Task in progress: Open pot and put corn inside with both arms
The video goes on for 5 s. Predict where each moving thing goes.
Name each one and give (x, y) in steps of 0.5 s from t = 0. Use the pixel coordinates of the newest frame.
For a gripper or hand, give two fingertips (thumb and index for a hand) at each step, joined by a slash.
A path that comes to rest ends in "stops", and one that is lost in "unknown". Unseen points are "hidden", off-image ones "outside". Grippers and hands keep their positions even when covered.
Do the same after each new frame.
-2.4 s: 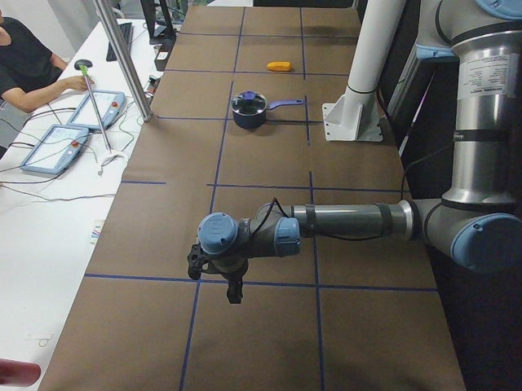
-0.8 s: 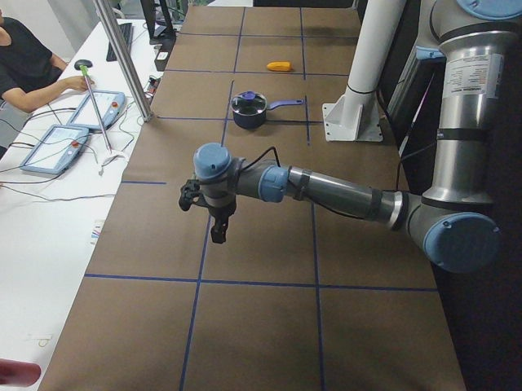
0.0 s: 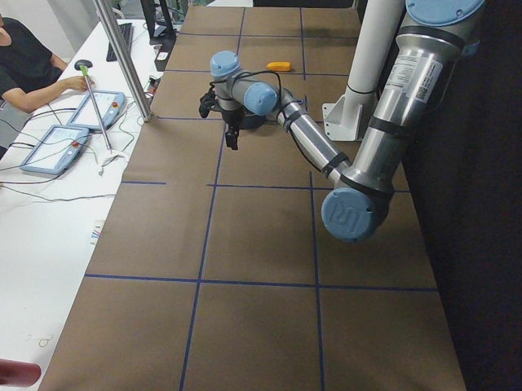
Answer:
robot's left gripper: (237, 140)/(242, 122) (248, 108)/(251, 93) (246, 93)/(249, 79) (249, 94)/(251, 82) (249, 98)/(251, 85) (248, 102)/(250, 90) (247, 105)/(248, 92) (247, 105)/(248, 92) (248, 105)/(249, 93) (251, 105)/(252, 92) (252, 103)/(252, 94)

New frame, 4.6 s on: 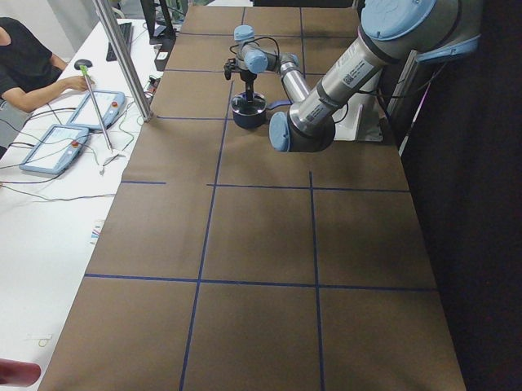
glass lid with blue knob: (249, 103) (249, 102) (249, 101) (249, 105) (250, 116) (251, 126) (253, 135) (254, 142) (253, 148) (253, 154) (253, 156)
robot's left gripper: (251, 104)/(252, 92) (252, 103)/(252, 94) (251, 101)/(251, 93) (254, 98)/(254, 89) (255, 109)/(255, 100) (254, 126)/(256, 116) (255, 138)/(257, 127) (256, 143)/(258, 133) (256, 152)/(257, 142) (256, 155)/(257, 145) (257, 153)/(259, 138)
robot's right gripper: (253, 2)/outside (253, 2)/outside (253, 2)/outside (252, 2)/outside (250, 4)/outside (250, 9)/(251, 4) (253, 17)/(255, 11) (256, 31)/(258, 24) (259, 41)/(262, 34) (260, 42)/(262, 35) (262, 46)/(265, 39)

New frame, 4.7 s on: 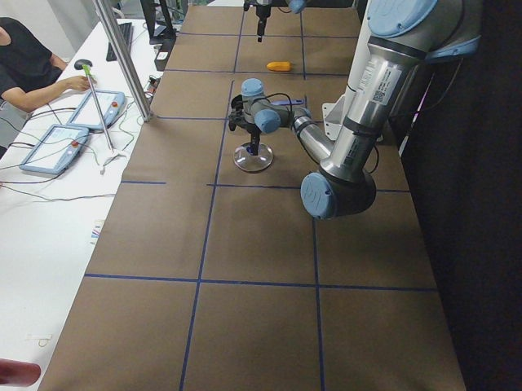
yellow corn cob: (279, 66) (279, 66) (279, 66) (279, 66) (279, 66) (279, 66) (279, 66) (277, 63) (273, 62) (265, 68) (257, 79)
reacher stick with green handle: (98, 116) (98, 116) (98, 116) (97, 115) (95, 113) (94, 112) (93, 112) (91, 111) stops
hand (person's right) on the left: (87, 77)/(95, 83) (87, 77)/(94, 83) (87, 77)/(93, 82) (84, 74)/(91, 79) (80, 71)/(89, 74) (77, 68)/(85, 72) (74, 66)/(81, 70) (70, 64)/(77, 68) stops
robot's left gripper: (256, 155)/(258, 142) (257, 149)/(259, 134) (256, 141)/(256, 124) (253, 138)/(253, 121) (250, 137)/(251, 120) (248, 136)/(248, 119) (237, 153)/(239, 134) (227, 187)/(233, 166) (221, 227)/(231, 204) (220, 252)/(231, 227) (219, 254)/(230, 229)
robot's right gripper: (261, 43)/(263, 36) (265, 51)/(267, 43) (272, 61)/(274, 52) (277, 68)/(279, 59) (279, 70)/(280, 61) (280, 72)/(281, 64) (281, 71)/(281, 67) (280, 68)/(281, 65) (276, 66)/(276, 63) (268, 71)/(268, 68) (256, 84)/(257, 80)

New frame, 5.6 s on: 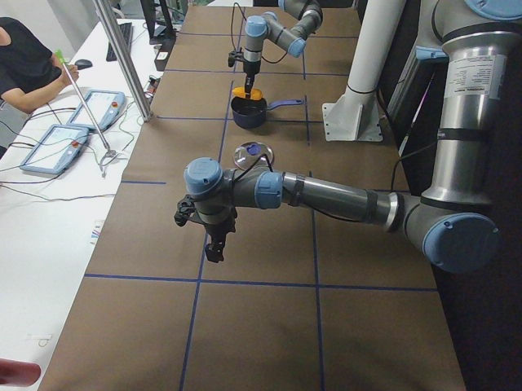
yellow corn cob: (247, 94) (249, 101) (252, 108) (254, 113) stops
hand (person's right) on the left: (70, 65)/(77, 68) (73, 66)/(81, 70) (76, 68)/(84, 71) (78, 68)/(87, 72) stops
robot's left gripper: (221, 259)/(232, 233) (222, 261)/(233, 235) (229, 272)/(239, 245) (235, 288)/(241, 258) (239, 289)/(244, 259) (240, 292)/(245, 262) stops
robot's right gripper: (248, 98)/(249, 93) (247, 99)/(249, 91) (243, 90)/(246, 80) (244, 65)/(243, 56) (244, 44)/(243, 36) (251, 23)/(249, 17) (259, 9)/(258, 3) (263, 9)/(263, 3) stops

